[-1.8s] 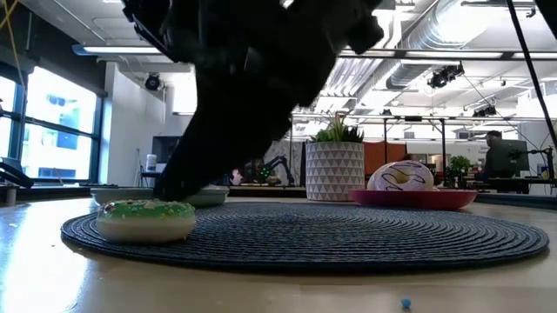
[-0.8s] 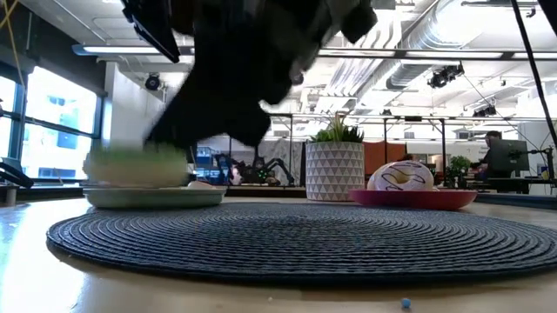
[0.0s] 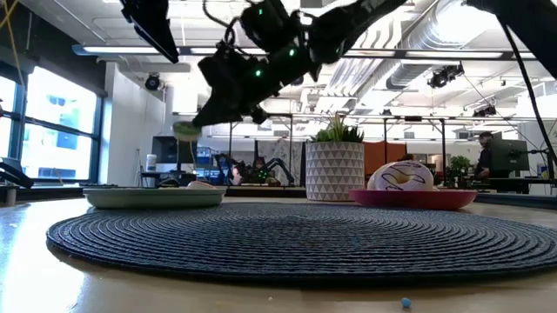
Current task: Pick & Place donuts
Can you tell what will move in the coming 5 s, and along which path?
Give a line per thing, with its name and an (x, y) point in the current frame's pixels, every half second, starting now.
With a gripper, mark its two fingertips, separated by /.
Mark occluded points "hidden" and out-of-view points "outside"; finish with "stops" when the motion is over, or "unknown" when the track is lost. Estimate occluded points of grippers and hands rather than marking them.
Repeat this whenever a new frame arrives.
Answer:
pink frosted donut: hidden hidden hidden hidden hidden hidden hidden hidden (230, 101) (176, 166) (166, 179)
robot's left gripper: (177, 61)/(177, 57) (177, 61)/(177, 57) (178, 61)/(177, 56) (182, 60)/(182, 55) (188, 66)/(190, 61) (201, 64)/(204, 56) (201, 64)/(204, 57) (210, 59)/(213, 51) (212, 60)/(214, 56) (187, 72)/(191, 73) (174, 77)/(177, 79)
robot's right gripper: (194, 125)/(194, 125) (192, 156)/(192, 156) (195, 169)/(200, 170) (277, 72)/(275, 78) (501, 76)/(484, 91) outside outside (502, 188)/(495, 190) (235, 98)/(236, 99) (170, 173)/(171, 173) (167, 184)/(171, 184)

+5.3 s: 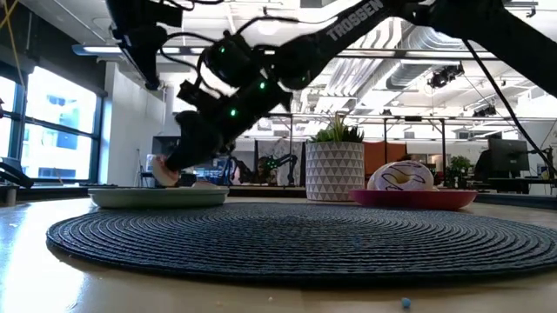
pink frosted donut: (165, 171) (164, 153) (171, 159) (161, 148) (162, 149) hidden hidden hidden hidden hidden hidden
robot's left gripper: (152, 78)/(156, 82) (143, 78)/(149, 80) (118, 115)/(122, 112) (149, 136)/(151, 129) (147, 146)/(150, 143) (146, 150)/(149, 147) (144, 64)/(147, 57) (125, 41)/(121, 27) (140, 45)/(137, 32) (147, 79)/(144, 68) (148, 83)/(145, 74)
robot's right gripper: (164, 170)/(171, 169) (169, 174)/(179, 172) (172, 156)/(180, 155) (162, 145)/(170, 145) (160, 144)/(168, 145) (169, 155)/(176, 154) (279, 74)/(279, 74) (377, 29)/(373, 34) (433, 22)/(427, 28) (438, 45)/(433, 51) (433, 56)/(429, 61)

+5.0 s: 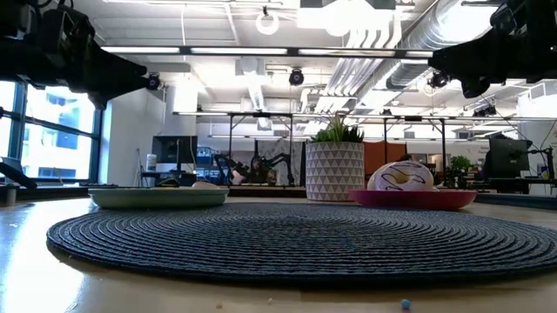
robot's left gripper: (148, 83)/(145, 74) (148, 87)/(145, 77) (146, 95)/(149, 84) stops
robot's right gripper: (433, 56)/(429, 61) (431, 61)/(427, 66) (430, 72)/(427, 77) stops

